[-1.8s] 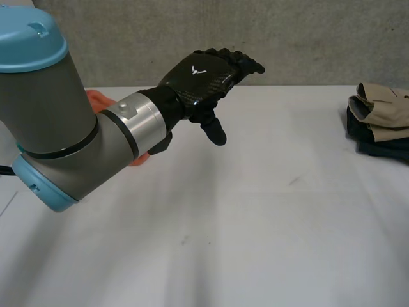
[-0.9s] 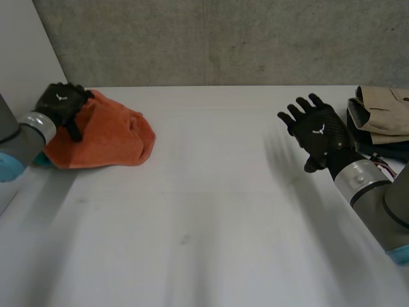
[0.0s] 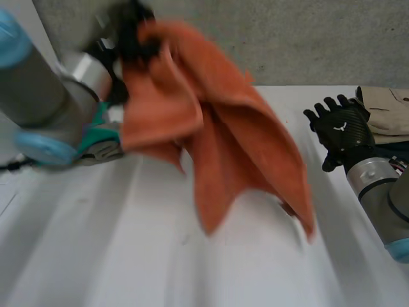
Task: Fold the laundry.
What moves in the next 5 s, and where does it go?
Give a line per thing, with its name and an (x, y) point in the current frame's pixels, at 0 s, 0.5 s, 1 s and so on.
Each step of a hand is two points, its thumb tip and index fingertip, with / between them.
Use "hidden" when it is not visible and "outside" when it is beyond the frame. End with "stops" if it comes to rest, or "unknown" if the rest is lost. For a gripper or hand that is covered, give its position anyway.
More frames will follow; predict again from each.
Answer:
orange towel: (214, 122) (224, 189) (226, 195) (226, 187) (227, 176) (225, 167) (222, 164) (219, 161) stops
left robot hand: (155, 49)/(152, 19) (154, 152)/(159, 116) (165, 174)/(169, 151) (153, 161)/(157, 144) (134, 142)/(139, 126) (122, 141)/(129, 124) (119, 169)/(129, 144) (122, 193)/(133, 162) (150, 199)/(153, 168) (116, 204)/(120, 174) (119, 212)/(127, 175)
right robot hand: (326, 168)/(306, 113) (319, 207)/(301, 150) (293, 254)/(276, 194) (298, 224)/(283, 176) (313, 176)/(300, 143) (319, 156)/(307, 134) (315, 180)/(302, 159) (310, 201)/(298, 181) (310, 208)/(298, 188) (311, 205)/(299, 185) (311, 205)/(299, 185)

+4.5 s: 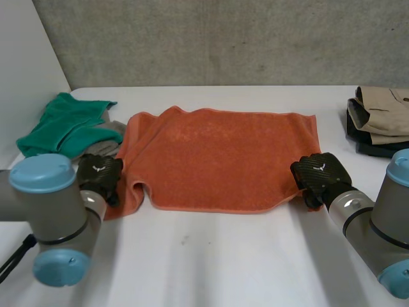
orange towel: (217, 162) (217, 162) (218, 161) (229, 158) (229, 170) (224, 180) (225, 182) (224, 183) (224, 184) (222, 137) (221, 83)
left robot hand: (116, 204)/(120, 174) (119, 212)/(127, 175) (128, 198)/(133, 172) (110, 183)/(120, 159) (107, 180)/(120, 156) (116, 181)/(127, 159) (116, 181)/(127, 159) (112, 195)/(125, 172) (108, 208)/(123, 185) (101, 166)/(113, 141) (93, 111)/(102, 83)
right robot hand: (311, 205)/(299, 185) (311, 205)/(299, 185) (314, 202)/(302, 182) (357, 170)/(336, 148) (356, 184)/(337, 163) (333, 225)/(316, 195) (328, 255)/(305, 206) (344, 228)/(321, 189) (361, 201)/(336, 173) (361, 147)/(342, 124) (354, 98)/(344, 75)

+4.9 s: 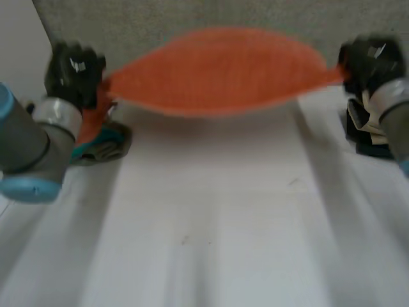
orange towel: (220, 74) (223, 116) (226, 159) (229, 201) (224, 35) (223, 54) (217, 156) (218, 162) (224, 170) (229, 177) (228, 176)
left robot hand: (94, 104)/(102, 75) (91, 141)/(102, 115) (87, 179)/(103, 154) (84, 216)/(104, 193) outside (75, 89)/(81, 67) (91, 196)/(98, 176) (78, 199)/(93, 174) (91, 175)/(104, 153) (104, 151)/(114, 132) (110, 172)/(126, 139)
right robot hand: (351, 90)/(343, 67) (366, 132)/(350, 109) (380, 175)/(358, 152) (394, 218)/(366, 194) outside (391, 76)/(384, 52) (370, 181)/(356, 159) (371, 187)/(356, 165) (370, 175)/(358, 155) (370, 162)/(361, 144) (382, 167)/(372, 137)

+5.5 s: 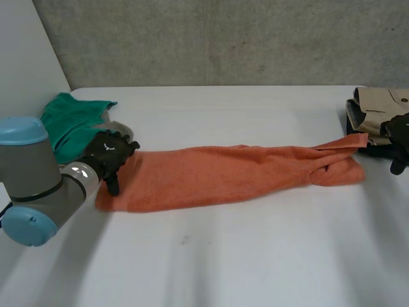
orange towel: (227, 175) (227, 175) (227, 174) (227, 174) (254, 180) (295, 188) (264, 185) (251, 185) (262, 184) (253, 186) (242, 188)
left robot hand: (115, 193)/(138, 146) (112, 192)/(132, 153) (110, 192)/(126, 160) (109, 192)/(123, 163) (101, 190)/(115, 162) (89, 186)/(102, 158) (125, 176)/(140, 146) (185, 173)/(201, 145) (177, 180)/(195, 148) (168, 151)/(184, 113) (182, 161)/(197, 118)
right robot hand: (395, 171)/(382, 130) (385, 178)/(372, 146) (374, 185)/(362, 161) (360, 184)/(349, 163) outside outside (321, 153)/(303, 128) (316, 198)/(302, 171) (326, 181)/(308, 156) (279, 175)/(253, 128) (260, 190)/(234, 133)

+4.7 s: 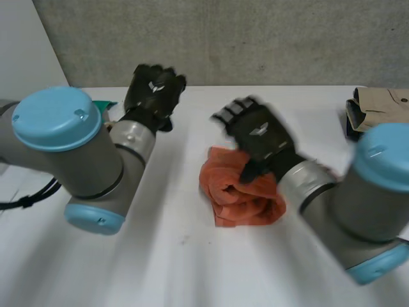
orange towel: (242, 188) (243, 188) (242, 188) (239, 184) (280, 149) (382, 73) (400, 72) (397, 90) (395, 104) stops
green towel: (67, 130) (67, 130) (67, 130) (67, 130) (67, 130) (67, 130) (67, 130) (67, 130) (67, 130) (103, 98) (150, 84)
left robot hand: (169, 129)/(183, 88) (191, 183)/(206, 137) (212, 185)/(237, 130) (225, 144)/(264, 80) (223, 143)/(261, 79) (216, 125)/(252, 54) (168, 105)/(196, 34) (110, 84)/(129, 15) (58, 98)/(72, 41) (93, 79)/(100, 44) (137, 54)/(136, 27)
right robot hand: (243, 180)/(215, 117) (271, 197)/(247, 144) (276, 219)/(251, 166) (256, 223)/(230, 175) (252, 206)/(233, 174) outside outside outside (371, 112)/(364, 55) (336, 164)/(319, 104) (330, 179)/(313, 121)

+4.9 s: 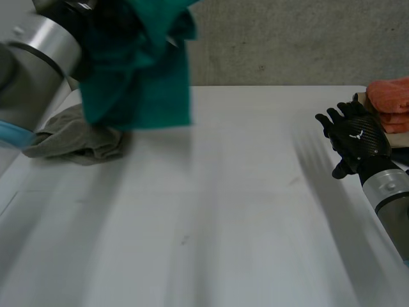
green towel: (139, 65) (194, 157) (204, 175) (204, 175) (199, 84) (201, 136) (203, 173) stops
left robot hand: (133, 31)/(131, 6) (152, 147)/(154, 107) (166, 176)/(170, 140) (178, 182)/(183, 157) (149, 67)/(155, 38) (141, 125)/(148, 93) (140, 194)/(146, 160) (153, 197)/(157, 170) (165, 184)/(166, 167) (161, 169)/(160, 156) (157, 141)/(155, 129)
right robot hand: (336, 175)/(318, 117) (306, 194)/(293, 136) (271, 181)/(259, 141) (234, 161)/(224, 143) (254, 80)/(242, 50) (251, 156)/(236, 113) (258, 200)/(246, 164) (245, 193)/(236, 165) (229, 187)/(221, 168) (234, 186)/(227, 166) (236, 182)/(226, 148)

